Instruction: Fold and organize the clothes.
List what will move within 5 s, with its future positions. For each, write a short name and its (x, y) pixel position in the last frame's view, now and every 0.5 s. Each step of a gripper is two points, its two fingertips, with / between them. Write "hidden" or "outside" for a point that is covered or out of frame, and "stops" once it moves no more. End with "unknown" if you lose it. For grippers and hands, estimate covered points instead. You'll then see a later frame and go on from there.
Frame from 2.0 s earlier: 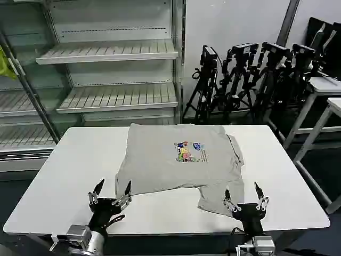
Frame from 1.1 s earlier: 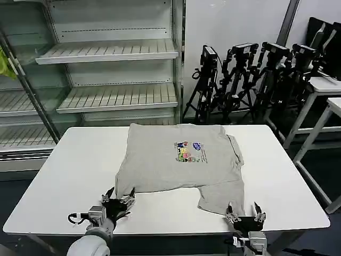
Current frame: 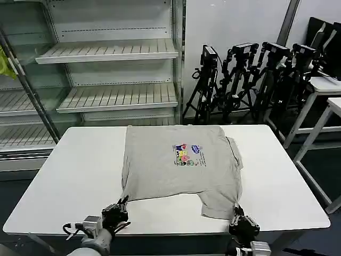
gray printed shirt: (184, 166) (183, 168) (183, 165) (182, 162) (181, 160) (181, 160) (181, 160) (181, 160) (182, 163) (184, 174) (185, 180)
robot's left gripper: (125, 196)/(126, 196) (118, 195)/(119, 196) (122, 188)/(123, 188) (124, 180)/(125, 180) (122, 173)/(129, 175) (115, 172)/(133, 177) (116, 178)/(134, 182) (124, 183)/(125, 183) (125, 186)/(126, 186) (124, 197)/(125, 197) (109, 203)/(130, 206)
robot's right gripper: (241, 196)/(241, 196) (256, 184)/(256, 184) (245, 170)/(245, 170) (234, 164)/(234, 164) (224, 160)/(232, 158) (219, 164)/(237, 160) (227, 172)/(245, 170) (235, 178)/(235, 178) (237, 183)/(237, 183) (242, 194)/(242, 194) (239, 188)/(261, 185)

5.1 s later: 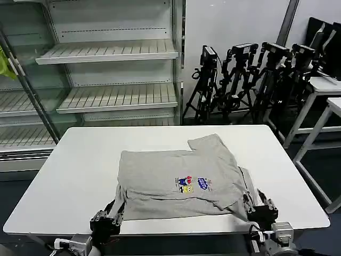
gray printed shirt: (185, 181) (185, 181) (185, 181) (183, 180) (182, 179) (181, 178) (181, 178) (181, 175) (181, 180) (182, 187) (182, 188)
robot's left gripper: (109, 200)/(130, 204) (115, 175)/(135, 177) (123, 152)/(140, 153) (121, 149)/(138, 150) (128, 154)/(129, 154) (130, 158)/(131, 158) (131, 153)/(132, 153) (126, 146)/(127, 146) (123, 155)/(125, 155) (126, 175)/(127, 175) (117, 178)/(135, 183)
robot's right gripper: (240, 183)/(262, 180) (231, 155)/(250, 153) (218, 137)/(235, 135) (214, 133)/(229, 132) (220, 138)/(220, 138) (219, 141)/(219, 141) (219, 130)/(219, 130) (225, 121)/(225, 121) (229, 137)/(229, 137) (237, 160)/(237, 160) (227, 170)/(245, 168)

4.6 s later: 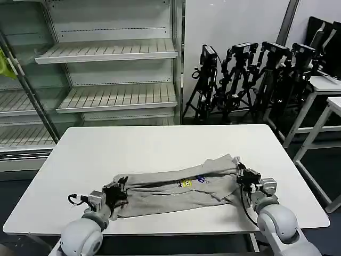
gray printed shirt: (182, 188) (182, 188) (182, 189) (182, 189) (172, 189) (155, 188) (144, 187) (143, 187) (159, 184) stops
robot's left gripper: (127, 178)/(128, 178) (116, 178)/(134, 182) (111, 187)/(131, 187) (127, 193)/(128, 193) (129, 196)/(130, 195) (112, 190)/(113, 189) (71, 178)/(72, 178) (112, 168)/(113, 167) (158, 167)/(159, 165) (164, 172)/(173, 162) (127, 174)/(139, 165)
robot's right gripper: (237, 163)/(237, 163) (227, 170)/(246, 168) (231, 172)/(251, 171) (233, 177)/(254, 176) (233, 178)/(254, 178) (235, 178)/(256, 178) (234, 177)/(255, 178) (234, 181)/(255, 182) (235, 182)/(256, 182) (232, 181)/(253, 182) (225, 180)/(246, 180)

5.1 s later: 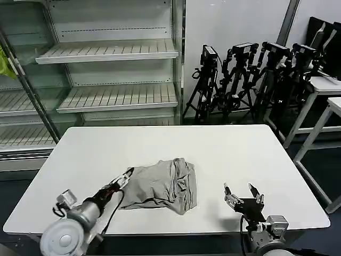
gray printed shirt: (159, 186) (159, 186) (159, 186) (160, 186) (159, 186) (118, 180) (70, 172) (98, 174) (145, 170) (173, 165) (184, 167)
robot's left gripper: (120, 177)/(132, 169) (120, 186)/(132, 180) (129, 184)/(140, 178) (137, 181)/(138, 181) (136, 178)/(136, 178) (99, 171)/(100, 171) (56, 150)/(57, 150) (125, 165)/(126, 165) (176, 161)/(177, 160) (196, 154)/(211, 151) (189, 148)/(203, 144)
robot's right gripper: (225, 180)/(245, 180) (225, 181)/(246, 181) (229, 182)/(250, 182) (230, 181)/(252, 181) (232, 180)/(253, 180) (231, 176)/(252, 176) (224, 170)/(245, 170) (229, 172)/(251, 173) (234, 175)/(256, 176) (239, 174)/(262, 174) (237, 169)/(260, 169)

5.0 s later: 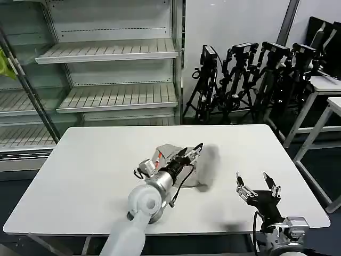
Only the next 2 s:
robot's left gripper: (189, 148)/(203, 144) (170, 151)/(185, 148) (120, 159)/(140, 159) (107, 173)/(130, 175) (109, 181)/(132, 184)
robot's right gripper: (237, 169)/(260, 169) (233, 169)/(256, 169) (234, 165)/(257, 165) (231, 166)/(254, 165) (230, 166)/(253, 165)

